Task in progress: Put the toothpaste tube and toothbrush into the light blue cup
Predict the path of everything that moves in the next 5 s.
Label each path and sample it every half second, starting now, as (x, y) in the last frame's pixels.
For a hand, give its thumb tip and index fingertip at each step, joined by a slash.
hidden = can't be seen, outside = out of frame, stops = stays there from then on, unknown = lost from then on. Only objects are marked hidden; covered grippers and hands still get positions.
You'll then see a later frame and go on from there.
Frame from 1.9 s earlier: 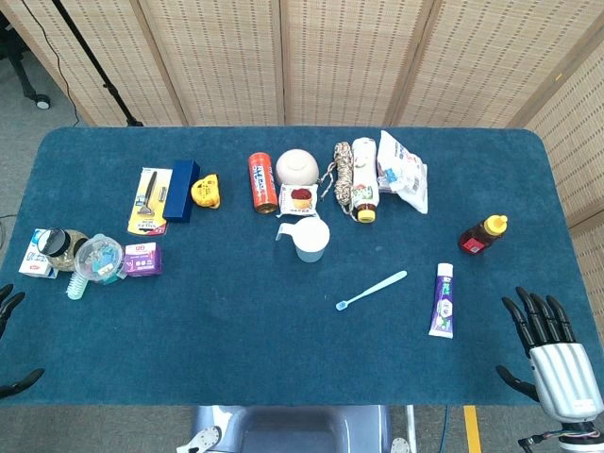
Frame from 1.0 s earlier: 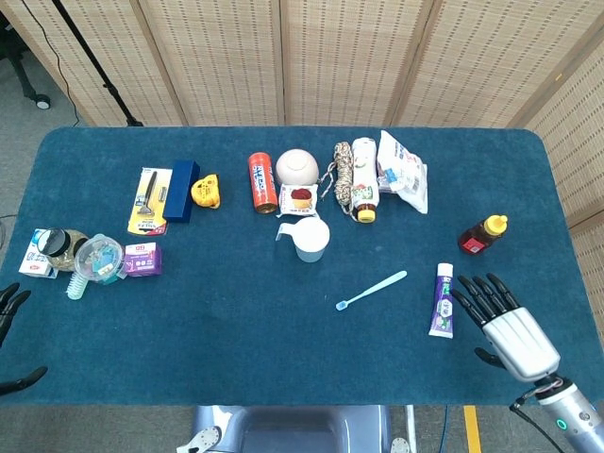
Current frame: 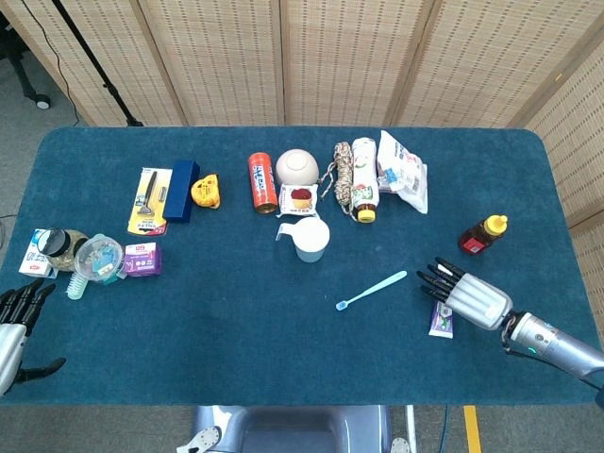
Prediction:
purple toothpaste tube: (443, 301) (438, 299) (433, 295) (431, 296) (428, 298) (412, 290) (388, 248) (357, 219) (332, 225) (320, 231) (314, 233)
right robot hand: (451, 310)/(422, 288) (430, 306)/(397, 289) (425, 302)/(404, 290) (423, 307)/(408, 293) (427, 316)/(409, 292) (425, 310)/(412, 286) (404, 271)/(395, 243) (367, 239)/(364, 207) (333, 241)/(339, 211) (317, 244)/(327, 216) (318, 247)/(321, 205)

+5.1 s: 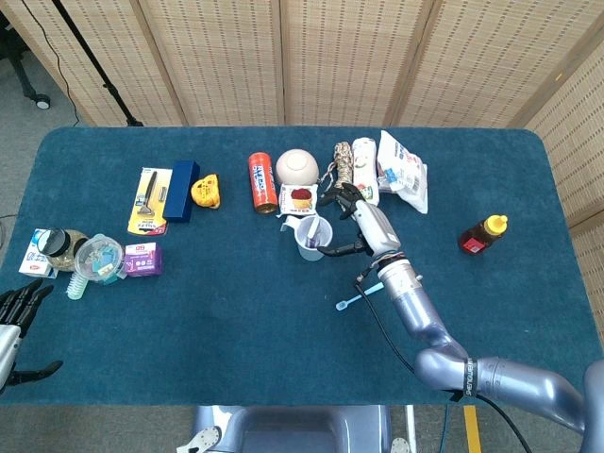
light blue toothbrush: (372, 290) (372, 290) (372, 290) (372, 290) (372, 290) (372, 290) (372, 290) (372, 291) (373, 292) (381, 289) (393, 271)
right robot hand: (318, 248)/(320, 202) (333, 253)/(329, 198) (401, 293)/(386, 249) (415, 307)/(401, 272) (408, 294)/(399, 270) (397, 291)/(390, 271) (392, 287)/(386, 277) (390, 289)/(385, 279) (389, 290)/(385, 280) (398, 288)/(395, 278) (413, 276)/(411, 263)

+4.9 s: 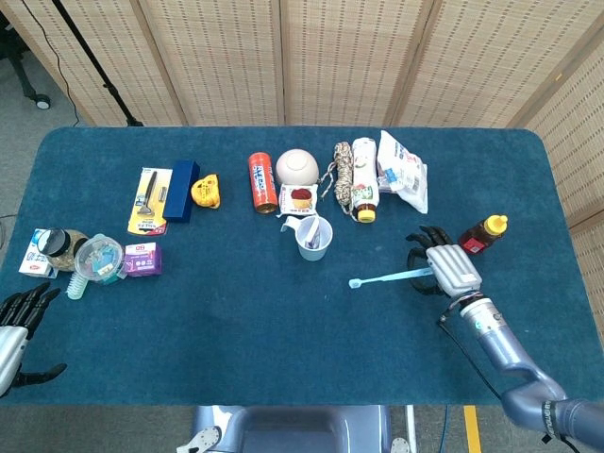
light blue toothbrush: (393, 277) (395, 247) (375, 229) (342, 215) (325, 218) (322, 211) (322, 208) (315, 216) (316, 218) (316, 226) (316, 233)
right robot hand: (412, 281)/(411, 269) (416, 253)/(414, 241) (397, 235)/(395, 221) (365, 220)/(362, 206) (350, 218)/(345, 205) (346, 212)/(340, 199) (342, 211)/(336, 196) (329, 218)/(321, 205) (326, 219)/(319, 207) (323, 225)/(316, 214) (320, 231)/(311, 218)

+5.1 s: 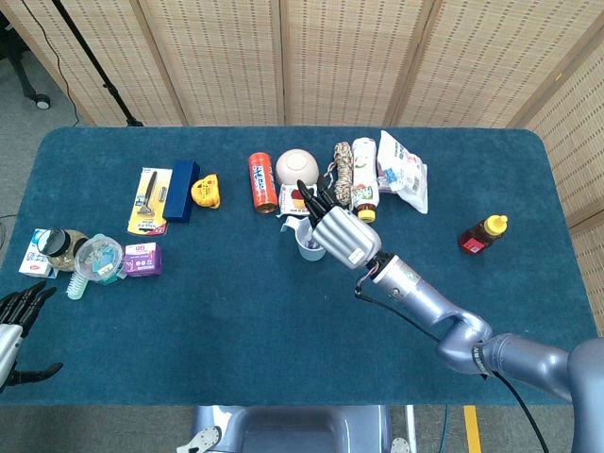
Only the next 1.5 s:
right robot hand: (319, 231)/(311, 219) (313, 224)/(301, 201) (401, 219)/(377, 168) (500, 294)/(501, 222)

